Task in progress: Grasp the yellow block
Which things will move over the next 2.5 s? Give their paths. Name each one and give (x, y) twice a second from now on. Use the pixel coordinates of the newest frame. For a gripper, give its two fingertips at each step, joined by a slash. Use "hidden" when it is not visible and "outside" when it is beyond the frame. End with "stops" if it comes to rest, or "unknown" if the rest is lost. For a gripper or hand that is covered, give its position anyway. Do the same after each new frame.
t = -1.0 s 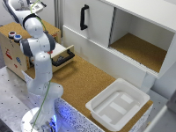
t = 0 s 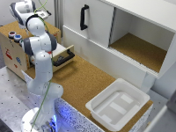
yellow block: hidden (35, 35) hidden hidden (39, 27) (44, 34)
gripper: (36, 27)/(29, 31) (38, 29)/(30, 32) (37, 30)/(32, 32) (36, 27)/(33, 28) (38, 22)/(34, 23) (44, 27)/(40, 29)

